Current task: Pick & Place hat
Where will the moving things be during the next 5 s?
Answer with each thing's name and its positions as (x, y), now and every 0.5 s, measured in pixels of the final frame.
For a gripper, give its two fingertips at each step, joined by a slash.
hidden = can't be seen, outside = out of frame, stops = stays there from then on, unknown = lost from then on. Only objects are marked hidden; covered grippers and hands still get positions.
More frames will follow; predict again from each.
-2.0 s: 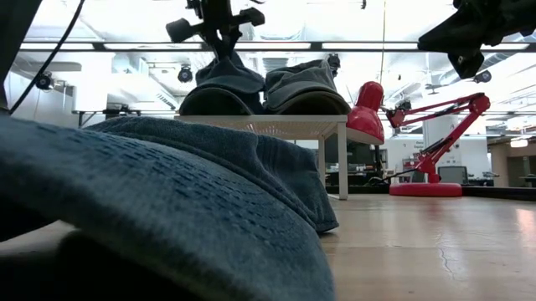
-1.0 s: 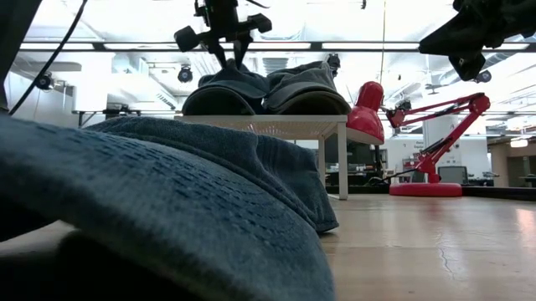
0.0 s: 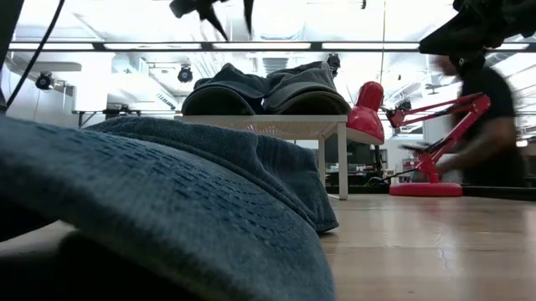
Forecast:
blue denim baseball cap: (167, 201) (167, 201) (167, 201) (167, 201) (167, 201) (167, 201) (166, 202) (168, 199) (171, 122) (178, 8) (207, 9)
robot's left gripper: (233, 41)/(250, 32) outside outside outside (148, 2)/outside (152, 119)/(227, 110) (126, 236)/(208, 227) (161, 250)/(165, 250) (200, 74)/(201, 74) outside outside

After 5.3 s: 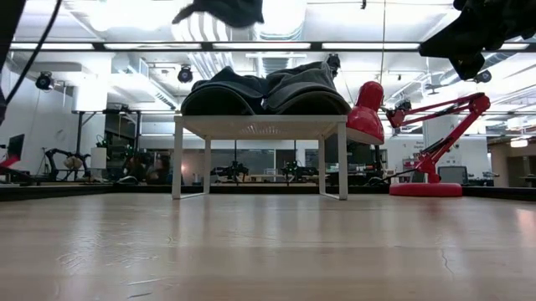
blue denim baseball cap: (224, 9) (226, 34) (230, 54) (229, 73) (229, 77) stops
robot's left gripper: outside (220, 31)/(221, 31) (224, 46)/(225, 46) (225, 66)/(227, 65) (226, 66)/(231, 64) (215, 58)/(233, 52) (202, 29)/(222, 22) (193, 23)/(213, 19) (206, 22)/(221, 5) (174, 52)/(180, 31) (153, 81)/(157, 58)
robot's right gripper: (420, 50)/(419, 53) (420, 50)/(419, 53) (420, 50)/(420, 53) (420, 50)/(420, 53) (420, 50)/(420, 53) (420, 50)/(420, 53) (420, 50)/(420, 53) (420, 50)/(420, 53) (420, 50)/(420, 53) (417, 38)/(416, 41) (417, 34)/(416, 37)

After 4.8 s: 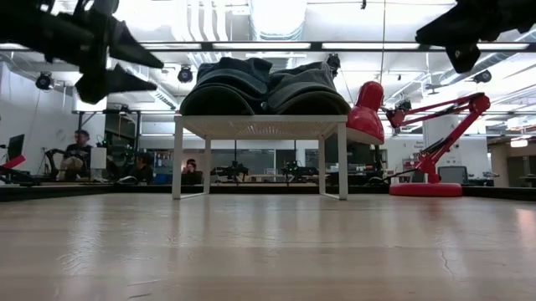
robot's left gripper: (156, 75)/(161, 54) (147, 61)/(139, 34) (136, 45)/(120, 17) (132, 39)/(110, 11) (132, 43)/(110, 15) stops
robot's right gripper: (416, 37)/(416, 41) (426, 19)/(425, 23) (435, 17)/(433, 21) (439, 31)/(436, 35) (440, 48)/(437, 51) stops

